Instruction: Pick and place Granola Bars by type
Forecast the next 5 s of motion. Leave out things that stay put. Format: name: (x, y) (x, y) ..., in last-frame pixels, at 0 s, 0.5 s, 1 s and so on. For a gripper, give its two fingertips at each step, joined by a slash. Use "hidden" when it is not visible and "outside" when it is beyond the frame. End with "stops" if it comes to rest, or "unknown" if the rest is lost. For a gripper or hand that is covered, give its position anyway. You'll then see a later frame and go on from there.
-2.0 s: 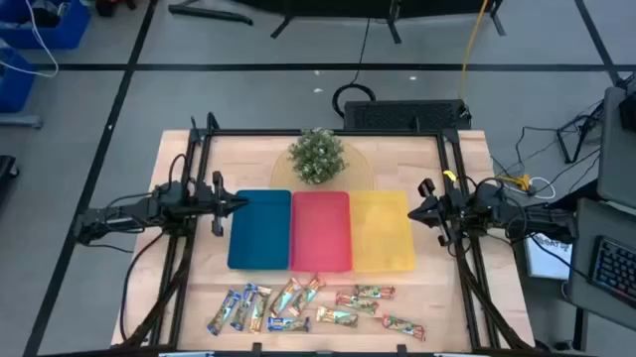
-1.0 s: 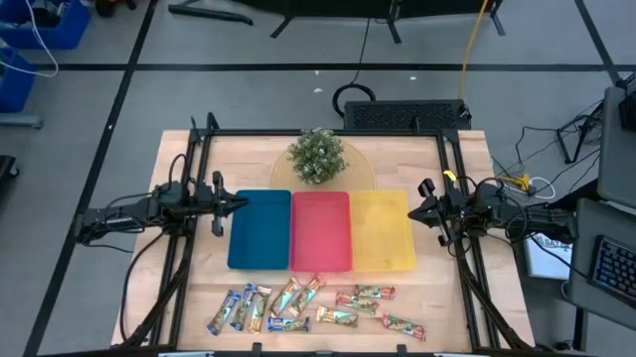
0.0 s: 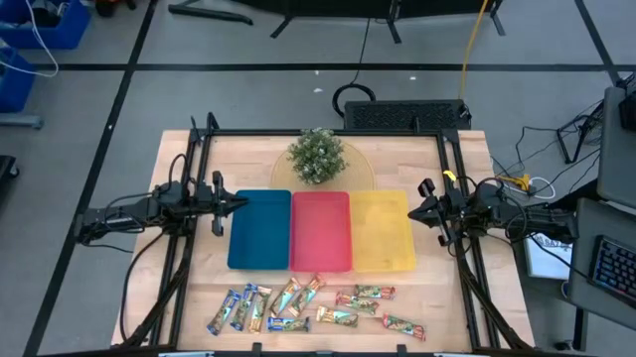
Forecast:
robot's right gripper: (404, 216)/(404, 216) (404, 216)/(404, 216) (404, 216)/(404, 216) (404, 216)/(404, 216) (404, 216)/(404, 216) (405, 216)/(405, 216) (408, 213)/(408, 213) (408, 194)/(408, 194) (368, 210)/(368, 210) (381, 268)/(381, 268) (388, 299)/(390, 296)

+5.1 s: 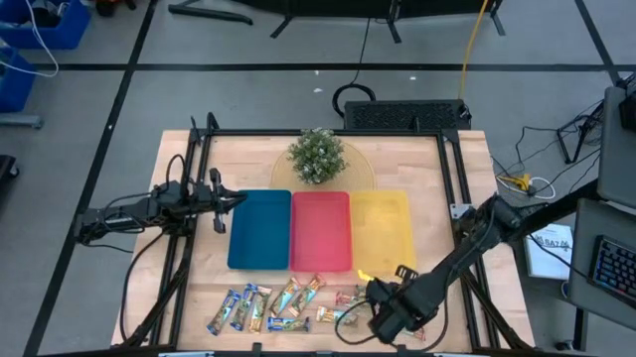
red-ended granola bar: (403, 327) hidden hidden hidden hidden hidden hidden (393, 219) (396, 221) (396, 221) (391, 222)
robot's right gripper: (389, 305)/(391, 298) (396, 332)/(402, 317) (406, 329)/(411, 314) (409, 317)/(412, 310) (400, 308)/(401, 306) (390, 303)/(392, 301) (387, 223)/(389, 222) (385, 220)/(387, 219) (387, 223)/(395, 221) (381, 223)/(394, 220) (374, 219)/(386, 215)

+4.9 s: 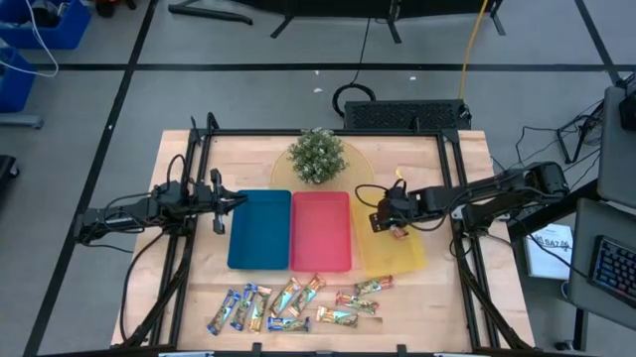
robot's right gripper: (376, 221)/(388, 218) (377, 215)/(390, 211) (383, 219)/(388, 217) (389, 224)/(389, 224) (392, 226)/(392, 226) (386, 225)/(386, 225) (377, 219)/(377, 219) (361, 214)/(361, 214) (377, 212)/(377, 212) (382, 212)/(382, 212) (387, 219)/(387, 219)

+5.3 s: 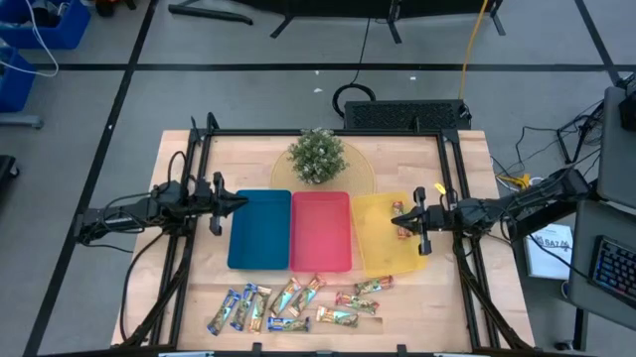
robot's left gripper: (248, 198)/(248, 201) (259, 198)/(259, 200) (310, 222)/(310, 226) (364, 269)/(365, 273) (376, 295)/(376, 300) (378, 286)/(378, 288) (373, 271)/(373, 272) (376, 279)/(376, 280) (372, 285)/(372, 289) (371, 278)/(372, 293) (367, 276)/(368, 290)

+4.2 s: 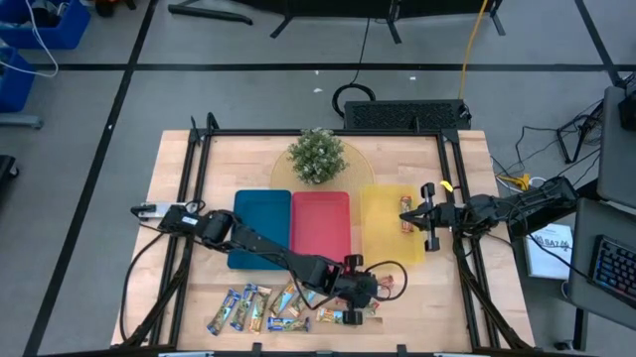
red-ended granola bar: (374, 285) (374, 285) (374, 285) (375, 285) (373, 288) (380, 290) (390, 321) (391, 299) (393, 277) (391, 246) (392, 228)
robot's left gripper: (371, 287)/(371, 298) (370, 275)/(371, 290) (368, 276)/(368, 290) (370, 282)/(370, 289) (371, 286)/(370, 291) (376, 289)/(376, 295) (384, 318)/(381, 324) (391, 315)/(388, 321) (387, 280)/(385, 286) (383, 233)/(381, 239) (385, 226)/(384, 228)

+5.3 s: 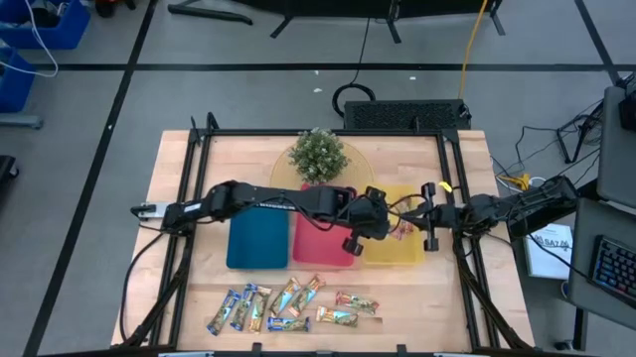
red-ended granola bar: (396, 225) (396, 218) (395, 216) (394, 213) (394, 212) hidden (393, 202) (394, 206) (393, 207) (387, 209) (384, 210)
robot's left gripper: (380, 221)/(379, 224) (378, 214)/(377, 216) (372, 212)/(371, 214) (375, 215)/(374, 218) (375, 216)/(373, 221) (363, 210)/(359, 224) (329, 242)/(326, 255) (317, 273)/(316, 275) (298, 261)/(298, 262) (299, 261)/(298, 264) (298, 266)/(298, 268)
robot's right gripper: (400, 216)/(400, 215) (386, 224)/(386, 208) (379, 226)/(379, 208) (383, 220)/(383, 213) (383, 220)/(383, 213) (386, 219)/(387, 213) (399, 213)/(402, 208) (391, 213)/(395, 211) (391, 215)/(395, 214) (387, 215)/(391, 214) (382, 214)/(390, 211)

